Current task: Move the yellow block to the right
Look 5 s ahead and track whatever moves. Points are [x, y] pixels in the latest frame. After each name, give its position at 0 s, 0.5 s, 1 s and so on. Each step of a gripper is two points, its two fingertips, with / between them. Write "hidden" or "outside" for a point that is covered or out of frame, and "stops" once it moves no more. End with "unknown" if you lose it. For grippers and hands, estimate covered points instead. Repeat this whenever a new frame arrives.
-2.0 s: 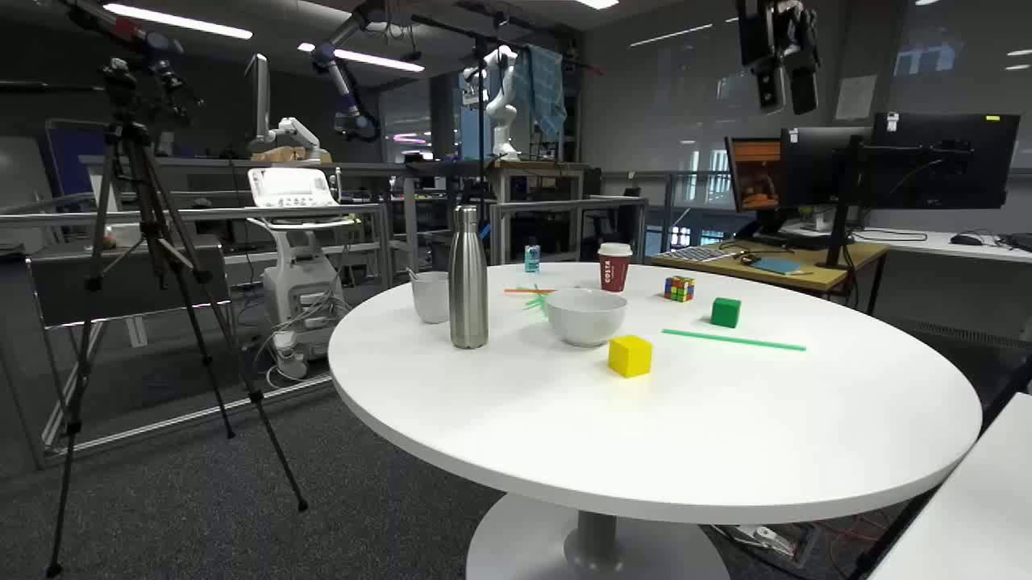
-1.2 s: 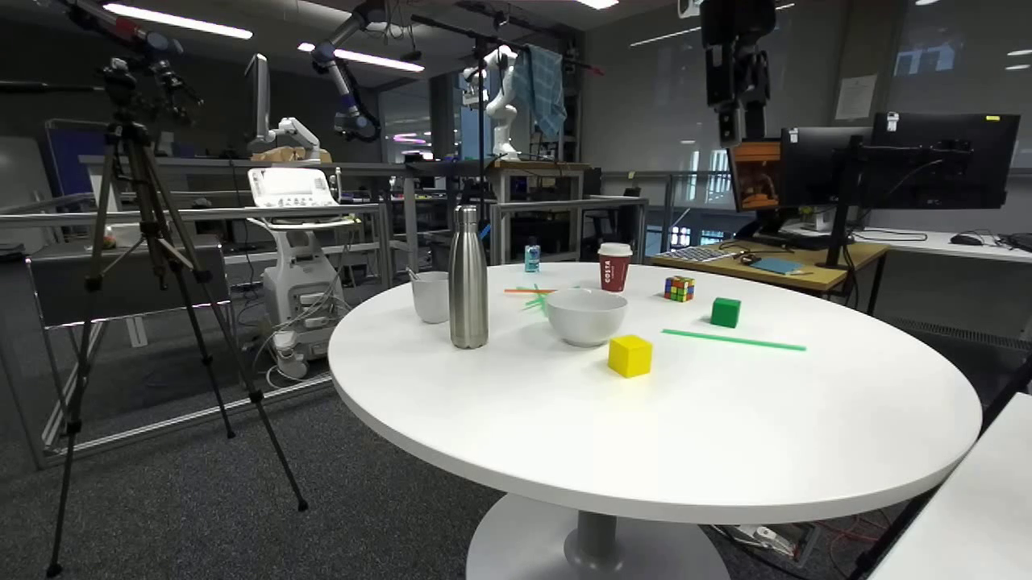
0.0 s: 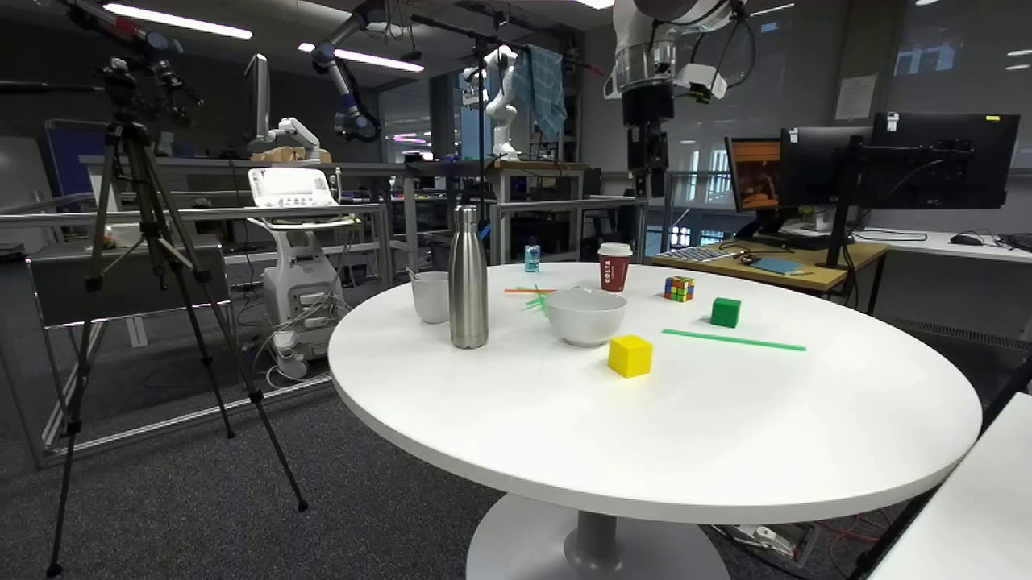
gripper: [657, 198]/[643, 203] [639, 212]/[614, 214] [649, 236]/[616, 238] [663, 280]/[628, 285] [671, 301]/[636, 307] [664, 298]/[631, 306] [650, 297]/[619, 306] [632, 300]/[601, 309] [631, 306]/[600, 315] [632, 308]/[601, 318] [636, 351]/[604, 362]

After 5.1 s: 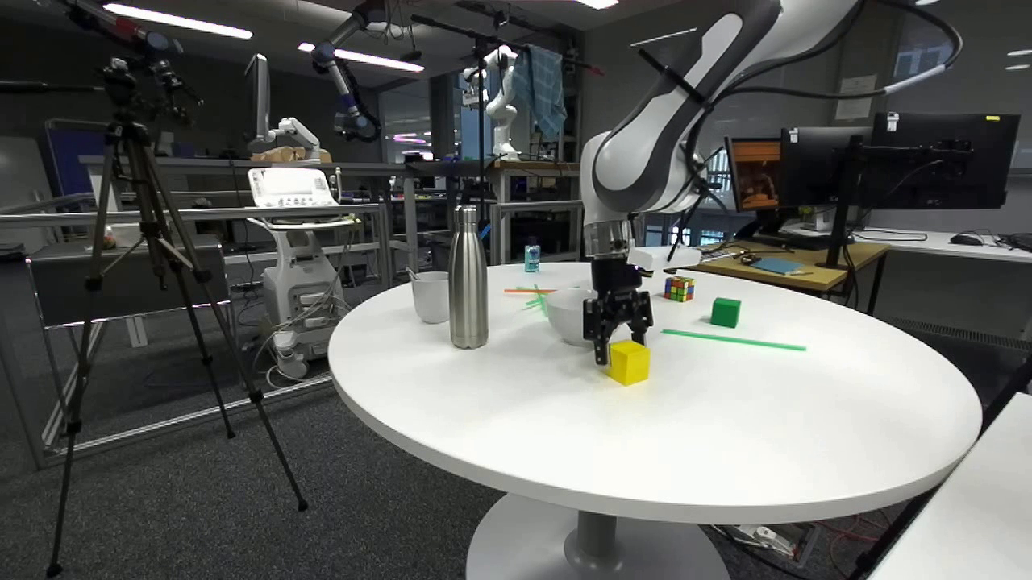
yellow block: [629, 362] [624, 364] [612, 365] [606, 367] [612, 358] [628, 332] [643, 314] [654, 313] [660, 313] [673, 313] [689, 316]
gripper: [637, 356]/[605, 367] [635, 373]/[608, 384] [624, 376]/[604, 384] [618, 378]/[600, 387] [624, 376]/[605, 384] [641, 336]/[622, 343] [656, 325]/[637, 331] [668, 324]/[649, 330] [672, 325]/[653, 331] [686, 324]/[666, 330] [701, 326]/[681, 332]

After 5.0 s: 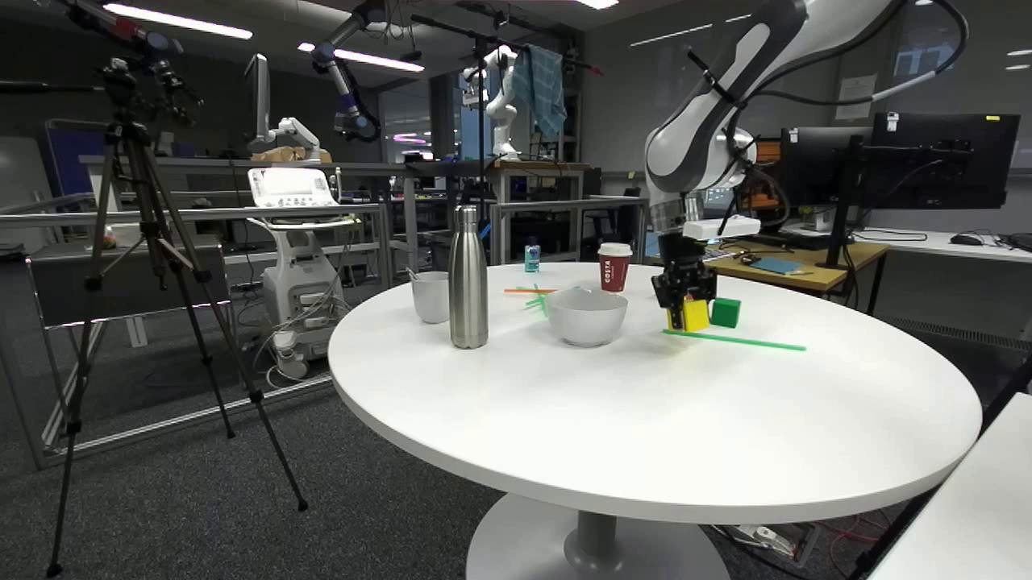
yellow block: [689, 316] [684, 322] [679, 328] [679, 332] stops
gripper: [701, 326]/[681, 332] [696, 328]/[675, 333] [691, 336]/[671, 341] [692, 341]/[671, 346] [694, 350]/[674, 355] [701, 344]/[666, 352] [700, 342]/[665, 351] [694, 328]/[659, 336] [688, 310]/[655, 318] [687, 302]/[654, 312] [688, 288]/[655, 297]

